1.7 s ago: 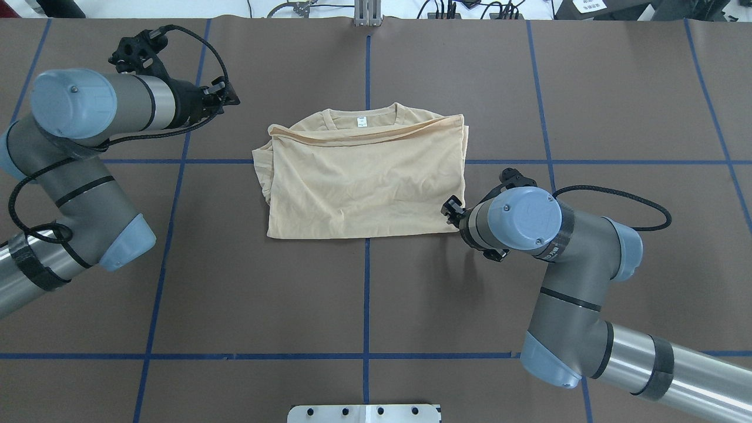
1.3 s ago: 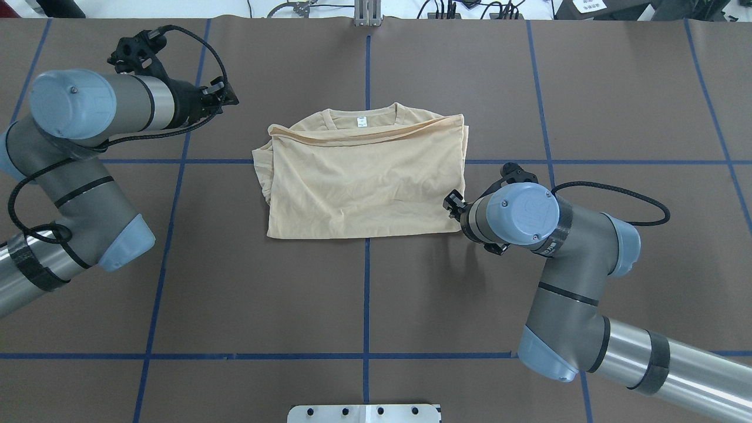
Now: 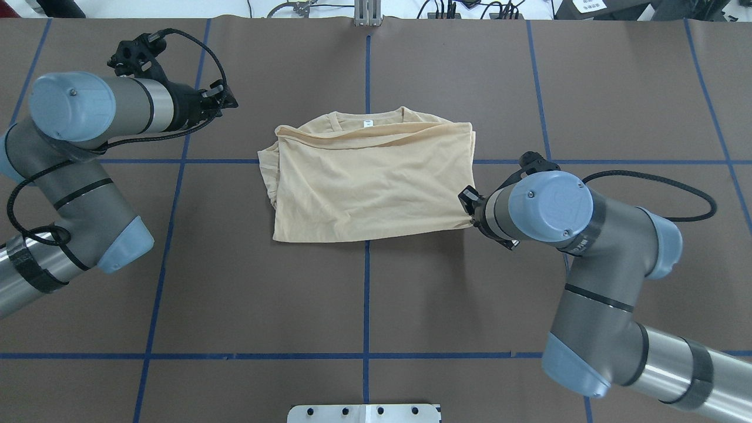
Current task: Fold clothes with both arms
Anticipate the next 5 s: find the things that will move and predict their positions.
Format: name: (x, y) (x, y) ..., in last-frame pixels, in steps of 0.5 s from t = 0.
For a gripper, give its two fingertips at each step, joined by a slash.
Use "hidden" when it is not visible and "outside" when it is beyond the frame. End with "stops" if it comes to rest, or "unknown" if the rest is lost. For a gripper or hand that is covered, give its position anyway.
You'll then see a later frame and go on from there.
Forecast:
cream T-shirt: (370, 179) (405, 229) (419, 266) (421, 273) stops
robot's left gripper: (221, 110)/(236, 101) (230, 116)/(245, 106) (244, 145)/(261, 133) (275, 218)/(296, 207) (282, 262)/(302, 255) (282, 258)/(301, 252) (287, 250)/(308, 245) (297, 234)/(320, 238) (296, 233)/(316, 243) (299, 235)/(317, 245) (297, 242)/(313, 252)
robot's right gripper: (474, 222)/(475, 223) (479, 311)/(480, 311) (468, 381)/(475, 388) (458, 310)/(495, 350) (484, 207)/(523, 247) (487, 194)/(526, 234) (488, 194)/(527, 234) (489, 194)/(527, 233) (497, 186)/(538, 222) (500, 181)/(541, 217) (500, 179)/(541, 215)

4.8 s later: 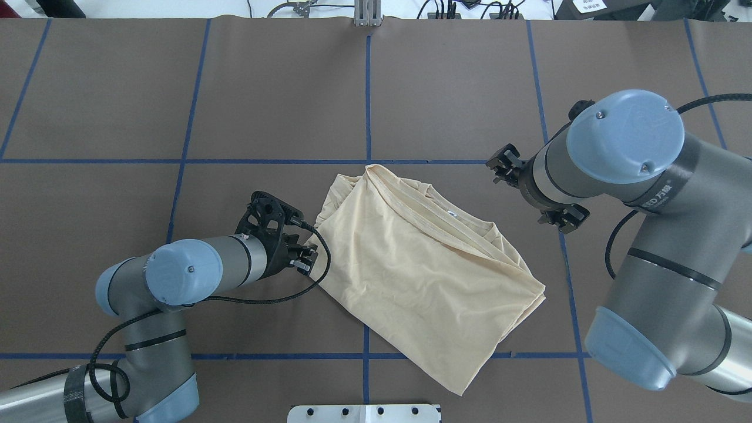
cream T-shirt: (421, 273) (421, 273) (415, 270) (389, 252) (355, 216) (342, 201) stops
robot's left gripper: (298, 238)/(315, 248) (298, 244)/(310, 252) (292, 244)/(292, 244) (283, 185)/(283, 185) (288, 109)/(288, 109) (282, 82)/(294, 89) (234, 92)/(267, 107) (200, 132)/(235, 135) (196, 140)/(231, 136) stops
robot's right gripper: (500, 181)/(541, 217) (500, 178)/(541, 214) (500, 174)/(541, 211) (504, 166)/(543, 203) (506, 159)/(546, 197) (495, 156)/(534, 193) (452, 168)/(484, 208) (405, 195)/(428, 237) (380, 234)/(402, 274) (379, 252)/(400, 287) (381, 261)/(401, 293)

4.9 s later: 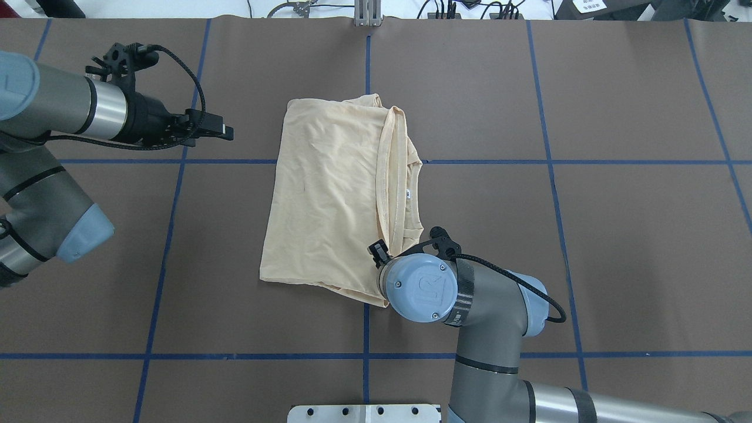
cream T-shirt: (341, 201) (341, 201) (341, 201) (345, 203) (354, 209) (361, 215) stops
robot's left gripper: (197, 141)/(232, 135) (194, 142)/(229, 137) (194, 143)/(229, 137) (201, 151)/(235, 137) (232, 224)/(263, 199) (265, 294)/(290, 264) (287, 305)/(309, 280) (289, 305)/(309, 283) (287, 305)/(306, 284) (289, 304)/(304, 288) (298, 303)/(299, 303)
robot's right gripper: (380, 260)/(400, 293) (381, 264)/(398, 292) (387, 277)/(389, 280) (397, 278)/(398, 279) (414, 283)/(415, 285) (424, 289)/(424, 290) stops

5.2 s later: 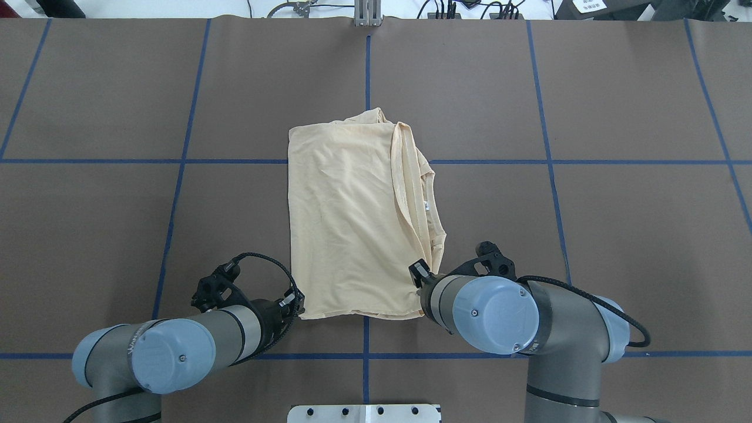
cream T-shirt: (363, 220) (367, 234) (367, 226) (367, 219) (366, 210) (362, 201) (359, 191) (354, 187) stops
robot's left gripper: (300, 307)/(300, 307) (305, 323)/(306, 322) (302, 304)/(302, 303) (292, 223)/(293, 222) (292, 179)/(293, 179) (284, 165)/(285, 164) (288, 156)/(289, 155) (284, 147)/(285, 145) (260, 126)/(278, 102) (232, 121)/(261, 91) (122, 130)/(162, 123)
robot's right gripper: (424, 292)/(424, 293) (435, 306)/(436, 307) (442, 295)/(443, 297) (433, 218)/(433, 219) (415, 174)/(415, 175) (410, 153)/(410, 155) (407, 145)/(408, 146) (407, 135)/(411, 148) (418, 96)/(433, 132) (475, 84)/(501, 116) (585, 82)/(623, 104)

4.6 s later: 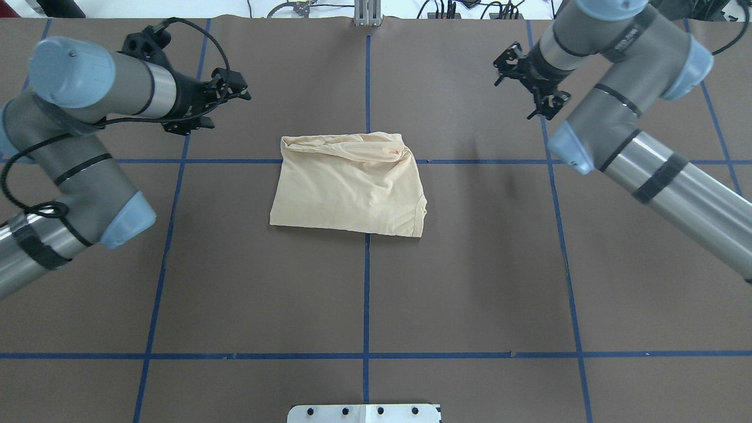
robot's left gripper: (214, 122)/(247, 97) (75, 129)/(117, 129) outside outside outside outside outside outside stops
robot's right gripper: (499, 85)/(528, 115) (622, 83)/(662, 102) (751, 102)/outside outside outside outside outside outside outside stops

